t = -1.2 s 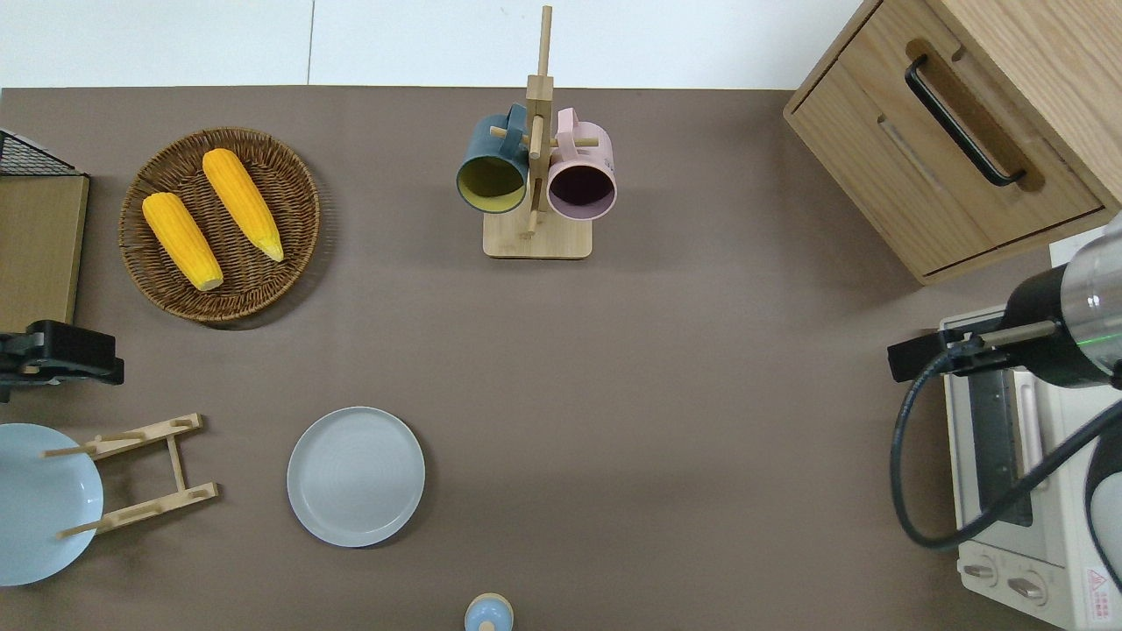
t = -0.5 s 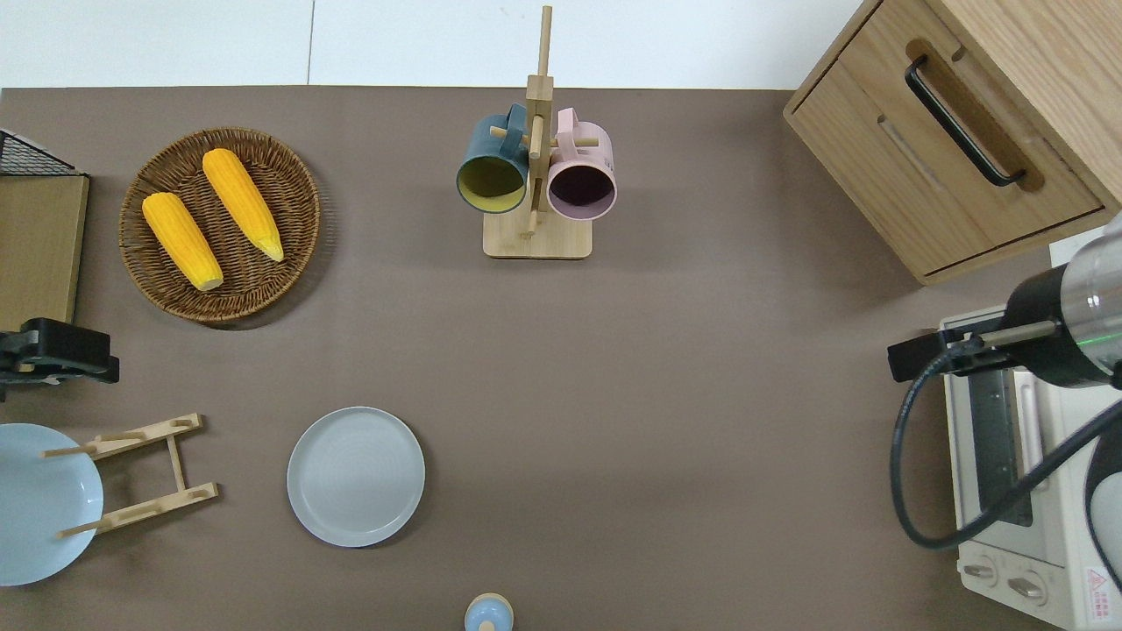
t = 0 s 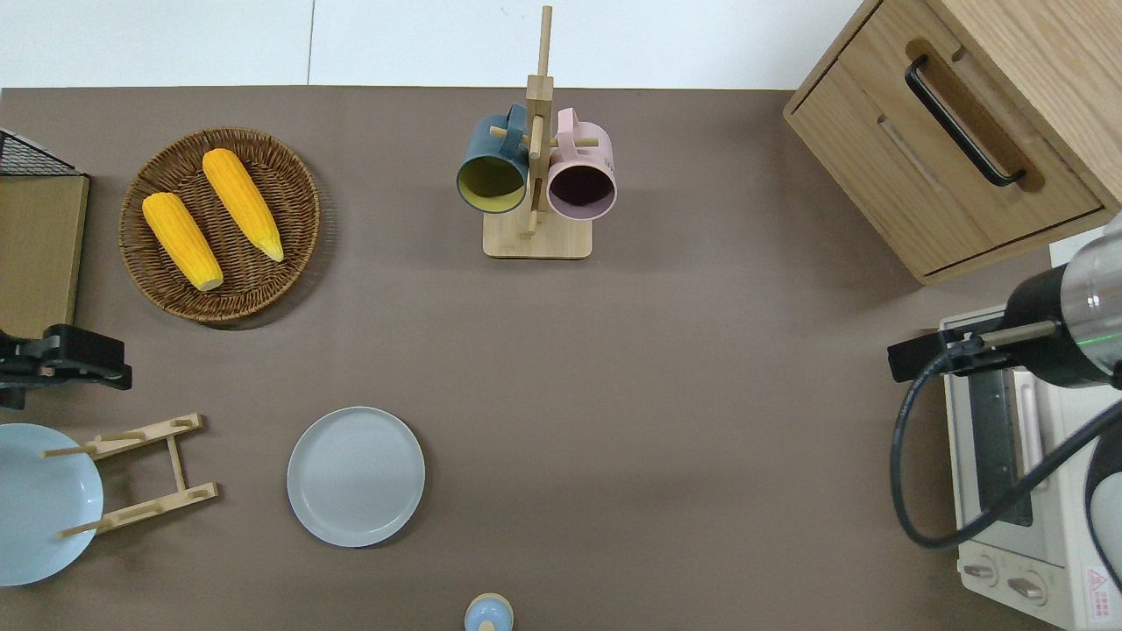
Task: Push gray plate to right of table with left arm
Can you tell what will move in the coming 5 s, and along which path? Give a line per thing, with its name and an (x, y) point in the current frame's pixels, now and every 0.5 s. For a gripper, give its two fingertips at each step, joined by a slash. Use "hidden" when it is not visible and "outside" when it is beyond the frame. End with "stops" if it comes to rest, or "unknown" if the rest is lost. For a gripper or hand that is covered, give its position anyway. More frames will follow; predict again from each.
gray plate: (356, 477) (356, 477) (356, 477) (356, 477) (356, 477) (356, 477) (357, 464) (358, 454) (363, 449) (395, 435) (478, 421)
robot's left gripper: (125, 380)/(25, 400) (174, 409)/(86, 427) (235, 438)/(158, 452) (288, 448)/(219, 459) (321, 450)/(257, 460) (322, 452)/(277, 459) (302, 453)/(294, 455) (300, 453)/(297, 454) (300, 453)/(297, 454) (332, 448)/(329, 448) (414, 439)/(411, 440)

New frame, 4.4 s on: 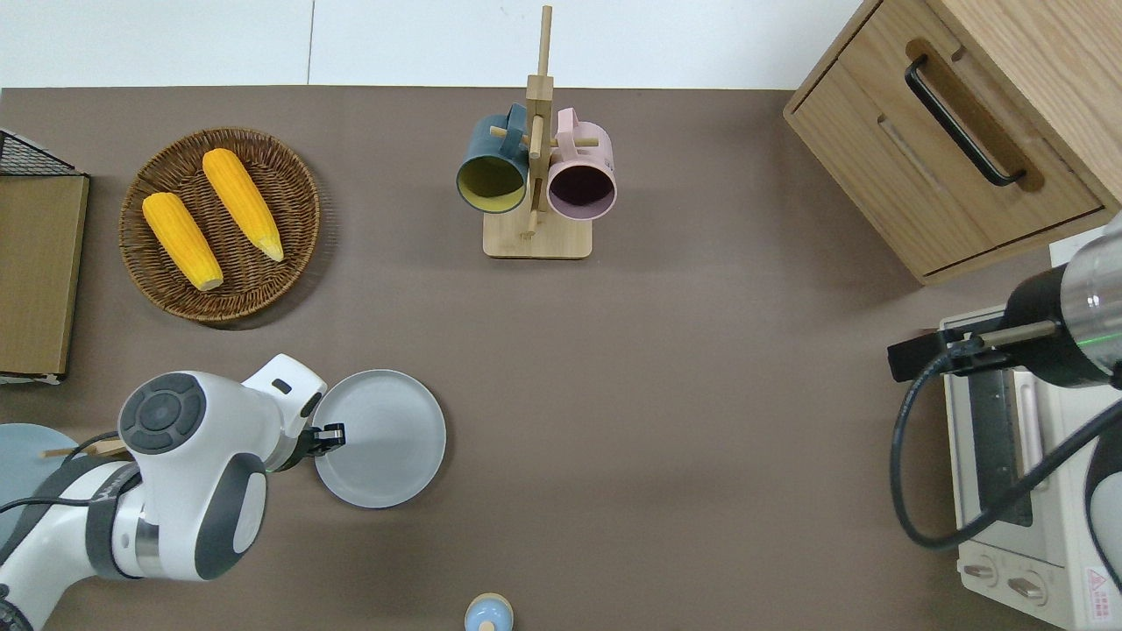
gray plate: (379, 438) (461, 424) (542, 414) (609, 427) (632, 429) stops
robot's left gripper: (320, 450)/(317, 450) (394, 440)/(391, 441) (485, 438)/(483, 440) (560, 458)/(557, 459) (587, 456)/(571, 466) (609, 436)/(555, 471) (573, 418)/(511, 448) (449, 383)/(372, 409) (319, 346)/(232, 360) (270, 331)/(178, 341) (243, 317)/(148, 328)

